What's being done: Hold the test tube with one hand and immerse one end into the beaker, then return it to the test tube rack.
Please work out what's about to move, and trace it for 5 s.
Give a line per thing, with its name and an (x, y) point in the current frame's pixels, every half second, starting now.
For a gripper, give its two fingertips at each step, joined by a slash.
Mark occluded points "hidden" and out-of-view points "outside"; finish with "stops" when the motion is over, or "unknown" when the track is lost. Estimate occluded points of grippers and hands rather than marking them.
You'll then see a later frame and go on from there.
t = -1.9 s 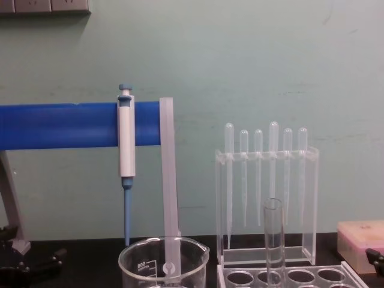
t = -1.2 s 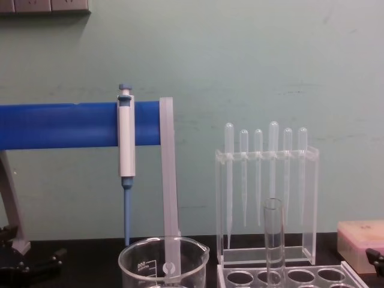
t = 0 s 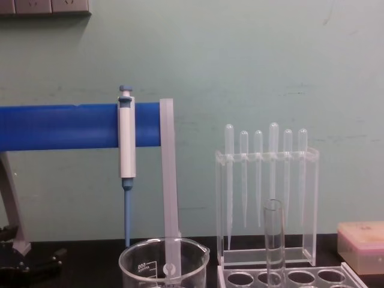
glass test tube: (275, 269) (275, 269) (275, 269) (275, 269) (276, 269) (279, 267) (280, 250) (279, 214) (286, 186) (303, 175) (301, 175)
robot's right gripper: outside (367, 277)/outside (284, 275)/(327, 221) (244, 260)/(289, 214) (244, 243)/(277, 214) (256, 232)/(268, 222) (257, 213)/(268, 205) (256, 170)/(267, 164) (261, 141)/(271, 136) (280, 130)/(290, 126) (280, 131)/(290, 127)

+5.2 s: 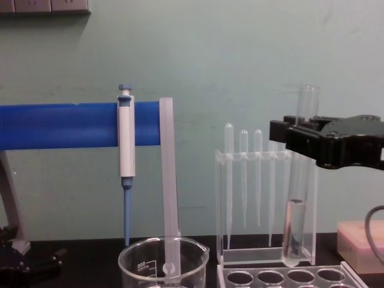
glass test tube: (301, 176) (238, 148) (187, 149) (168, 175) (163, 200) (163, 221) (163, 242) (163, 249) stops
robot's right gripper: (276, 131)/(286, 127) (216, 103)/(227, 100) (157, 100)/(169, 96) (144, 129)/(156, 125) (137, 167)/(149, 162) (138, 188)/(150, 183) (139, 202)/(152, 196) (138, 215)/(151, 208) stops

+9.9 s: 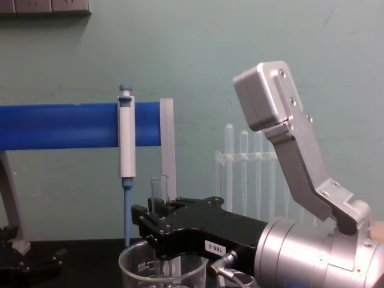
glass test tube: (163, 251) (163, 251) (163, 249) (157, 213) (155, 181) (159, 153) (181, 136) (226, 136) (262, 149) (277, 166) (282, 183)
robot's right gripper: (139, 213)/(151, 207) (139, 213)/(151, 207) (139, 211)/(151, 204) (131, 171)/(144, 165) (130, 139)/(143, 134) (132, 109)/(144, 105) (155, 89)/(167, 86) (205, 87)/(217, 84) (246, 104)/(257, 101) (253, 121)/(263, 117) (258, 140)/(269, 135)

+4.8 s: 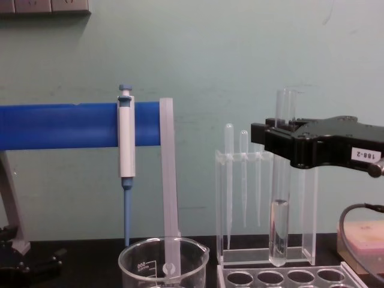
glass test tube: (282, 178) (282, 192) (280, 202) (280, 211) (278, 219) (278, 226) (278, 233) (277, 240) (275, 246) (275, 252) (275, 254)
robot's right gripper: (257, 133)/(268, 129) (257, 149)/(268, 145) (256, 159)/(267, 155) (255, 169)/(266, 164) (254, 176)/(265, 172) (253, 184)/(263, 180) (254, 192)/(265, 188) (253, 200)/(264, 195) (251, 208)/(261, 203) (250, 215)/(261, 210) (251, 218)/(262, 212)

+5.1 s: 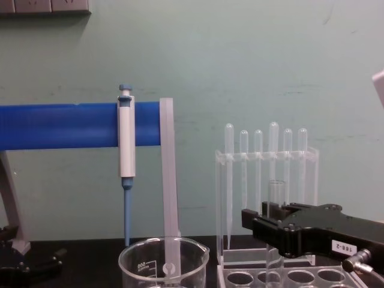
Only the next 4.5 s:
glass test tube: (275, 254) (282, 254) (283, 254) (287, 255) stops
robot's right gripper: (248, 218)/(264, 211) (237, 218)/(274, 202) (240, 194)/(285, 177) (253, 146)/(299, 133) (316, 119)/(364, 110) outside outside outside outside outside

